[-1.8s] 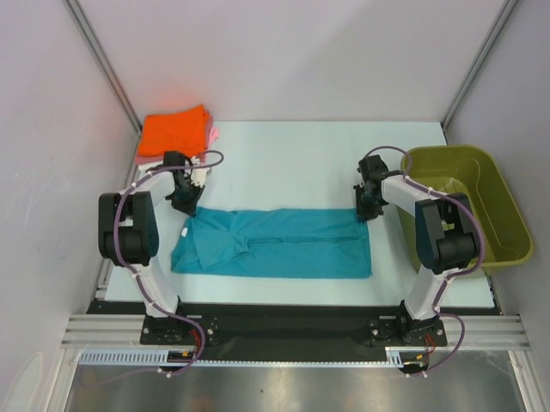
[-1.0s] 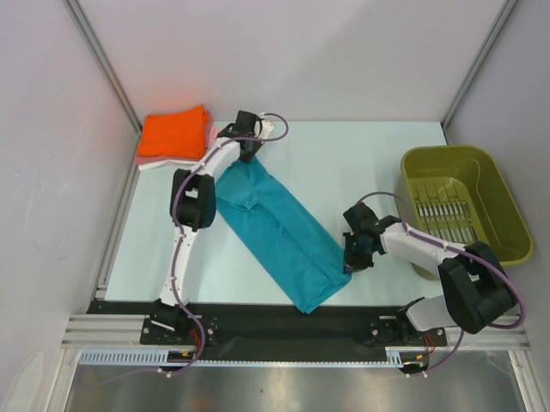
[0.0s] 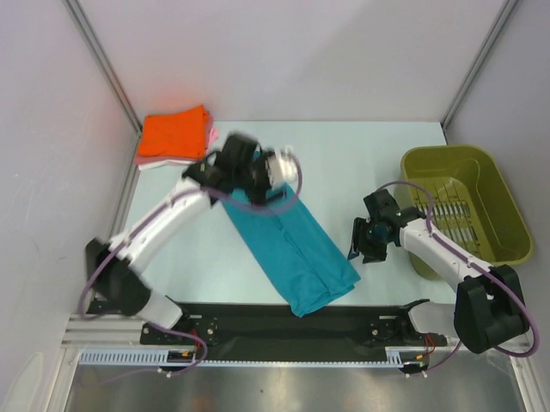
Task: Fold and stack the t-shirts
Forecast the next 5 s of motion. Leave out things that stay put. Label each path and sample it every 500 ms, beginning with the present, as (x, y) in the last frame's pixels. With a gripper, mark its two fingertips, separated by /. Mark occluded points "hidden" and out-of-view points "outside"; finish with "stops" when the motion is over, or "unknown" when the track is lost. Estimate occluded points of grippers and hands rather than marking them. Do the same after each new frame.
teal t-shirt: (286, 233) (286, 233) (286, 232) (285, 232) (285, 230) (284, 224) (286, 218) stops
robot's left gripper: (266, 175)/(273, 199) (229, 201)/(241, 211) (197, 181)/(217, 181) (200, 179)/(215, 176) (215, 171)/(215, 171) (235, 148)/(235, 148) (225, 144)/(244, 142) (233, 160)/(250, 169) (256, 257)/(251, 282) (276, 278)/(266, 297) (276, 288)/(275, 290)
robot's right gripper: (349, 257)/(363, 260) (344, 250)/(356, 252) (291, 173)/(305, 174) (270, 160)/(278, 163) (267, 156)/(268, 157) (286, 146)/(286, 146) (290, 130)/(299, 143) (319, 148)/(340, 159) (336, 246)/(355, 250) (334, 274)/(351, 278) (334, 277)/(334, 277)

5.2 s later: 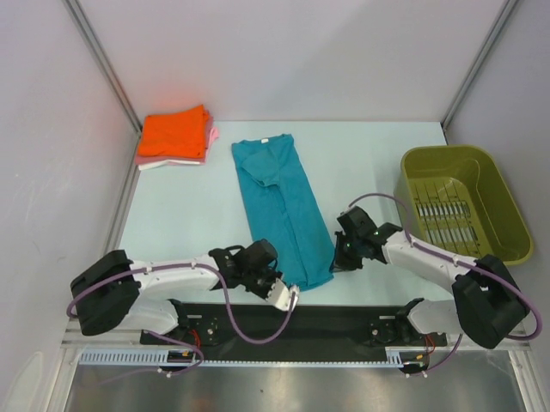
teal t-shirt: (284, 215) (278, 195) (277, 188) (277, 187) (277, 187) (277, 187) (277, 187) (277, 187) (276, 187) (276, 186) (280, 211)
robot's left gripper: (274, 285)/(274, 285) (263, 227)/(263, 227) (253, 201)/(253, 201) (241, 187)/(251, 196) (246, 184)/(256, 194) (245, 188)/(253, 195) (241, 169)/(252, 178) (265, 221)/(269, 238) (260, 232)/(263, 249) (258, 234)/(258, 234) (251, 244)/(251, 244)
robot's right gripper: (331, 270)/(331, 270) (309, 213)/(309, 213) (300, 187)/(300, 187) (300, 178)/(313, 181) (293, 181)/(299, 181) (296, 180)/(300, 181) (310, 175)/(322, 177) (319, 217)/(333, 218) (315, 218)/(326, 220) (318, 221)/(318, 221) (325, 244)/(325, 244)

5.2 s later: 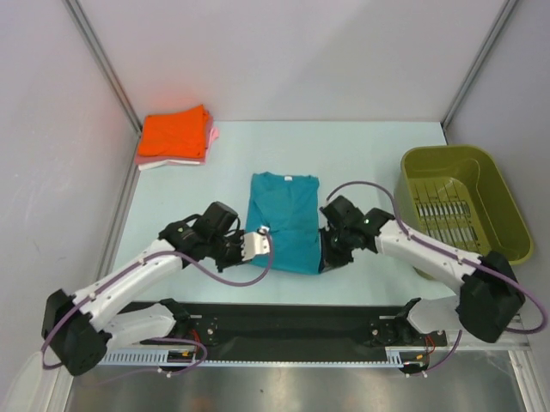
teal t-shirt: (283, 224) (280, 242) (281, 230) (284, 221) (288, 218) (290, 216) (290, 217) (278, 203) (234, 169) (211, 146) (198, 131)
robot's left gripper: (242, 263)/(242, 263) (239, 251)/(239, 251) (247, 197)/(247, 197) (254, 187)/(255, 188) (245, 172)/(259, 180) (247, 192)/(264, 195) (268, 193)/(270, 193) (260, 180)/(260, 180) (215, 141)/(215, 141) (194, 112)/(194, 112) (184, 89)/(184, 89)
robot's right gripper: (321, 270)/(321, 270) (323, 252)/(323, 252) (320, 205)/(320, 205) (326, 198)/(326, 198) (334, 186)/(345, 191) (327, 207)/(342, 213) (331, 202)/(346, 208) (344, 197)/(359, 203) (348, 198)/(364, 204) (351, 200)/(367, 206) (353, 201)/(369, 207)

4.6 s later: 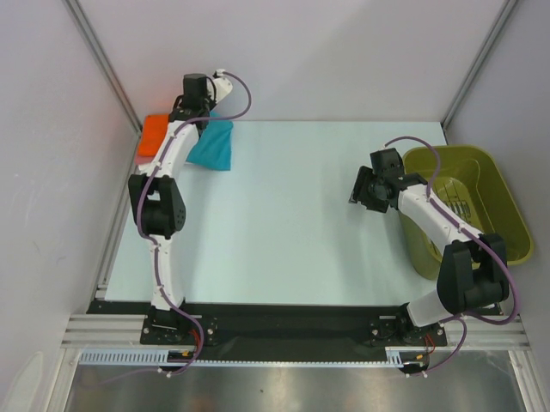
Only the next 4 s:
teal t-shirt: (208, 142) (196, 128) (182, 123) (175, 125) stops
robot's left gripper: (191, 105)/(191, 105) (182, 88)/(182, 88) (157, 89)/(157, 89) (146, 105)/(146, 105) (143, 102)/(143, 102) (122, 88)/(142, 103) (148, 121)/(175, 138) (166, 215)/(194, 228) (154, 222)/(184, 231)
robot's right gripper: (352, 201)/(368, 207) (353, 201)/(370, 207) (354, 202)/(370, 208) (356, 200)/(373, 205) (356, 198)/(374, 203) (352, 199)/(370, 203) (353, 200)/(372, 205) (356, 211)/(377, 216) (354, 219)/(374, 223)

